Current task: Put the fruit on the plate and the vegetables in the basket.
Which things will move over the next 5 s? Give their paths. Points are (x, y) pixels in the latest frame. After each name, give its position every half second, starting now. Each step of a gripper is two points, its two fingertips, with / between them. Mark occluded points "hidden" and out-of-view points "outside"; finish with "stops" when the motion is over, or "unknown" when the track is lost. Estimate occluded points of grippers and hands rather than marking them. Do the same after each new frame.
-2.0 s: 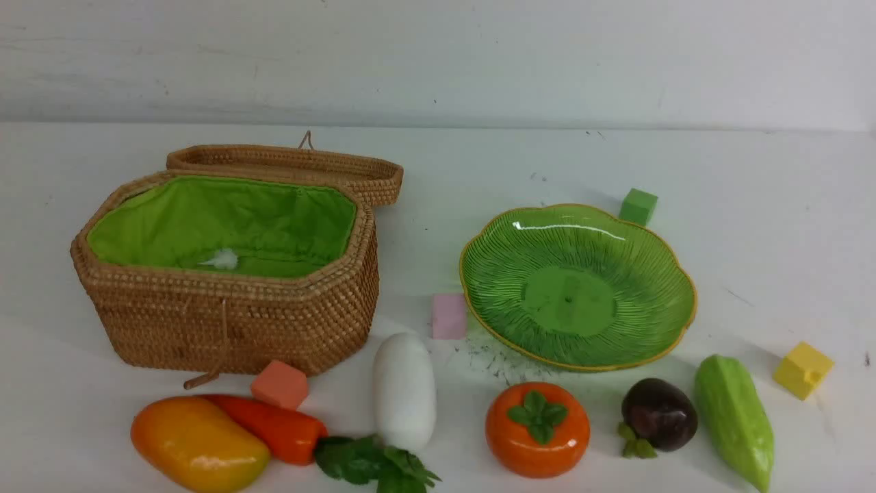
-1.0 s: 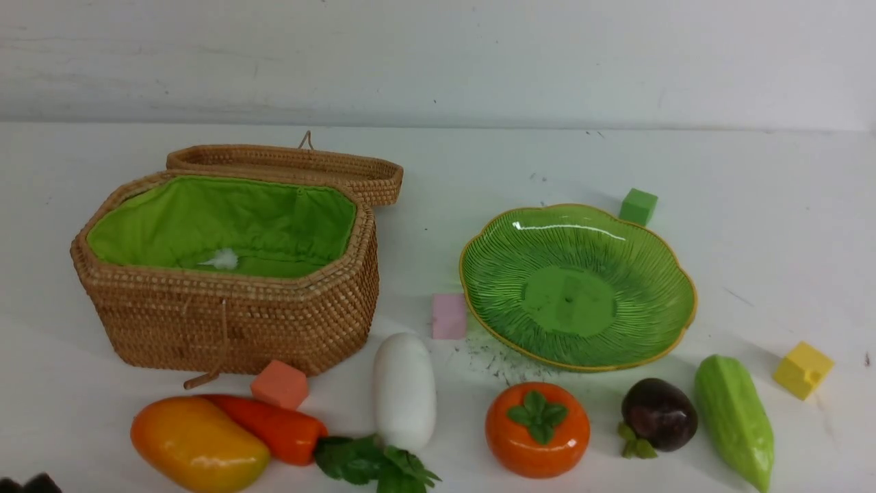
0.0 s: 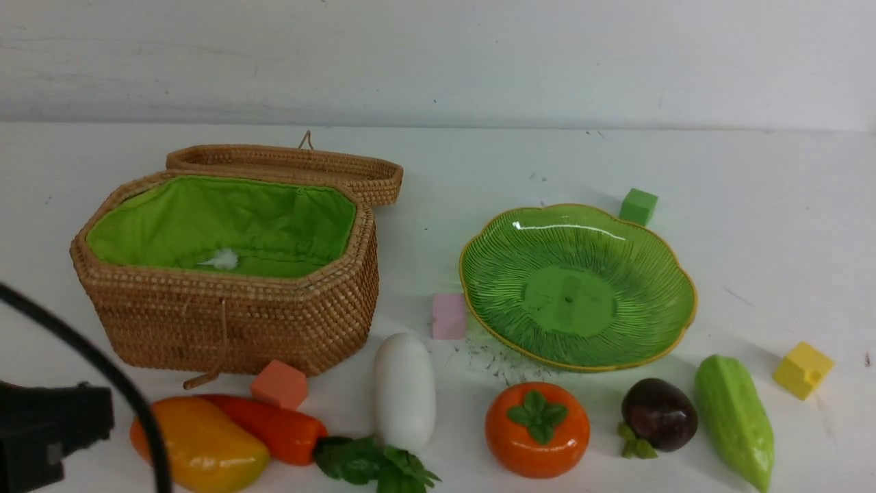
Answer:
yellow-orange mango: (200, 444) (200, 444) (200, 444) (198, 445) (196, 448) (187, 456) (170, 471) (195, 453) (359, 371) (537, 291) (593, 294)
robot's left gripper: (98, 408)/(98, 408) (137, 452)/(137, 452) outside (162, 440)/(166, 483) (221, 386)/(211, 467) (209, 437)/outside (206, 444)/outside (180, 446)/outside (494, 259)/(532, 323) (570, 254)/(607, 294) (563, 239)/(611, 283)

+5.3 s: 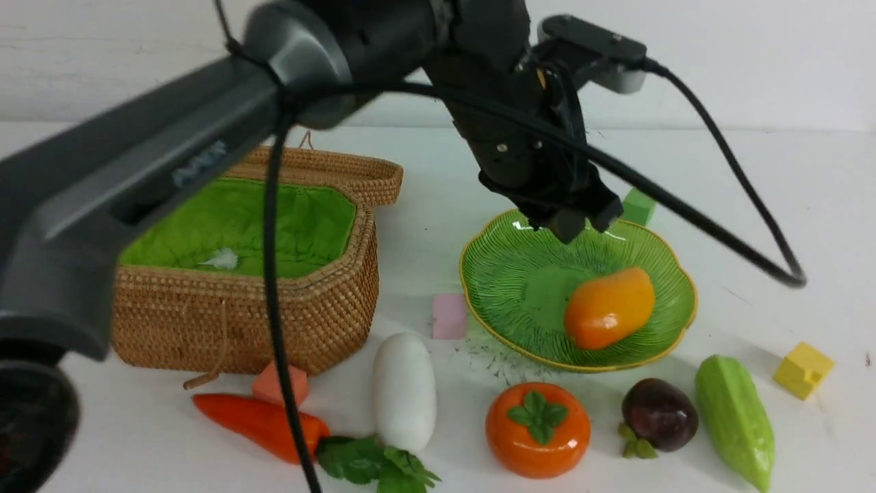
yellow-orange mango: (609, 308) (604, 308) (592, 305) (601, 308) (590, 303) stops
orange carrot with leaves: (290, 435) (290, 435) (290, 435) (285, 433) (282, 445) (256, 359) (231, 273) (266, 244) hidden hidden hidden
robot's left gripper: (549, 217)/(575, 235) (313, 341)/(313, 341) (308, 413)/(306, 490) (303, 406)/(291, 475) (310, 440)/(297, 490) (286, 374)/(294, 428) (221, 116)/(241, 166) (221, 140)/(246, 214) (335, 285)/(361, 300) (383, 402)/(447, 421) (382, 394)/(448, 412)

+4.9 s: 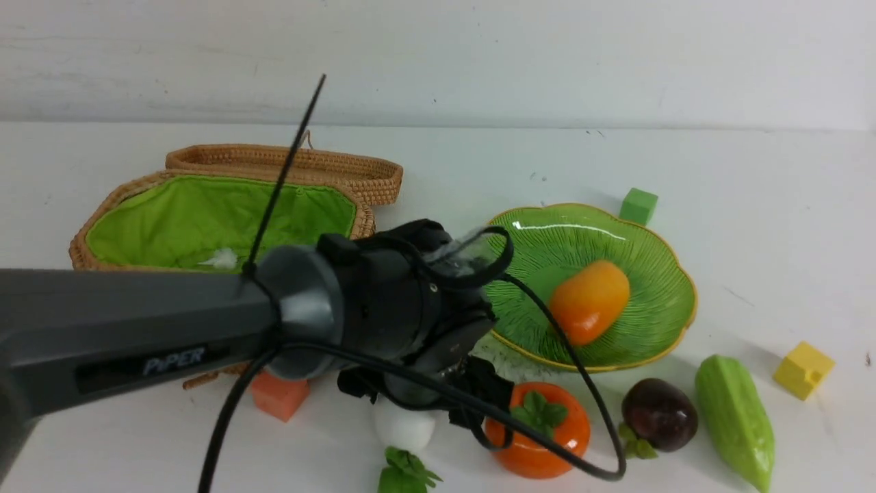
white radish with leaves: (404, 408) (403, 405) (368, 308) (294, 177) (204, 190) (227, 252) hidden hidden hidden hidden hidden
robot's left gripper: (382, 387)/(453, 406) (380, 408)/(436, 423) (412, 379)/(474, 402) (233, 118)/(282, 177) (202, 132)/(233, 193) (185, 143)/(222, 201) (367, 256)/(367, 256) (240, 396)/(240, 396) (198, 419)/(198, 419) (200, 427)/(200, 427) (202, 434)/(202, 434)
robot's right gripper: outside outside outside outside outside outside (752, 376)/(769, 359) (625, 411)/(631, 405) (563, 405)/(612, 388) (521, 425)/(583, 422) (508, 434)/(570, 435)

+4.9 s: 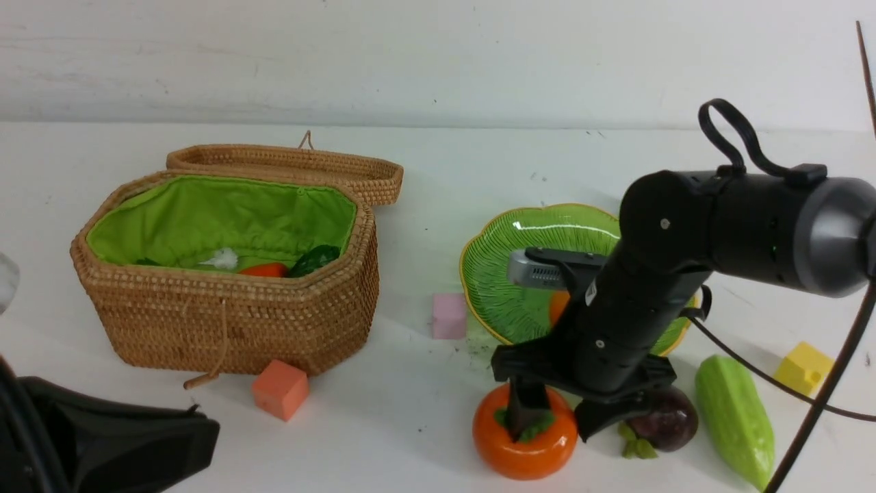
orange persimmon: (526, 430) (514, 429) (510, 431) (526, 436) (518, 431) (509, 433) (501, 436) (497, 432) (503, 415) (508, 398) (524, 337)
robot's left gripper: (202, 433)/(202, 433) (203, 437)/(203, 437) (212, 453)/(212, 453) (215, 450)/(215, 450) (249, 336)/(249, 336) (233, 370)/(233, 370) (235, 374)/(235, 375) (237, 377)/(237, 377) (238, 374)/(239, 374) (242, 367)/(242, 367) (232, 317)/(233, 318)
robot's right gripper: (513, 431)/(575, 431) (508, 436)/(563, 436) (506, 431)/(556, 426) (525, 427)/(570, 420) (567, 316)/(569, 315) (528, 397)/(569, 400) (511, 432)/(566, 435) (483, 443)/(528, 446) (464, 447)/(527, 457) (452, 450)/(503, 458) (511, 312)/(564, 312)

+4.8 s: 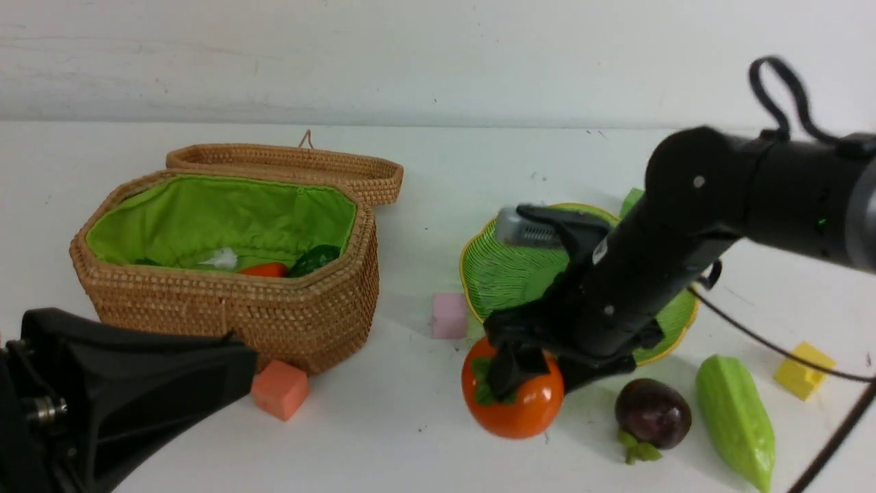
orange persimmon: (512, 386) (547, 240) (497, 245) stops
dark purple mangosteen: (653, 418) (653, 418) (653, 418) (653, 418) (653, 418) (654, 419) (654, 422) (664, 281) (608, 257) (573, 241) (567, 243)
robot's left gripper: (240, 360)/(241, 360) (185, 206)/(187, 206) (180, 196)/(182, 197) (202, 228)/(204, 228) (251, 305)/(253, 306) (253, 310)/(255, 311) (253, 312)/(255, 314) (250, 300)/(251, 301) (249, 278)/(252, 280) stops
robot's right gripper: (497, 386)/(549, 383) (533, 239)/(581, 244) (532, 239)/(593, 237) (697, 356)/(710, 354) (624, 403)/(697, 394) (607, 412)/(670, 400) (608, 421)/(664, 410) (610, 276)/(672, 273) (569, 234)/(624, 230) (594, 215)/(649, 211) (787, 323)/(789, 322)

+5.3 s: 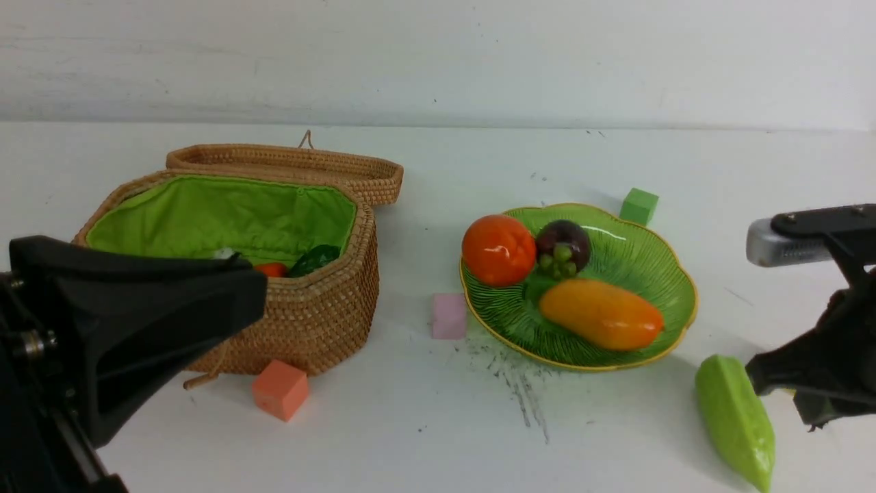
light green gourd: (735, 420) (735, 420) (734, 422) (754, 430) (658, 359) (475, 234) (292, 108) (244, 125) (247, 164) (237, 248) (237, 248)
robot's left gripper: (249, 285)/(253, 289) (247, 290)/(251, 294) (242, 305)/(247, 309) (237, 318)/(242, 322) (232, 322)/(237, 327) (62, 222)/(68, 223) outside outside outside outside/(3, 208) (129, 283)/(129, 283)
robot's right gripper: (803, 409)/(806, 408) (745, 405)/(795, 408) (692, 416)/(753, 418) (695, 427)/(744, 426) (709, 307)/(765, 304) (425, 141)/(478, 129) (254, 116)/(304, 108) (206, 139)/(249, 124) (213, 158)/(265, 134) (261, 142)/(304, 124) (569, 127)/(569, 127)

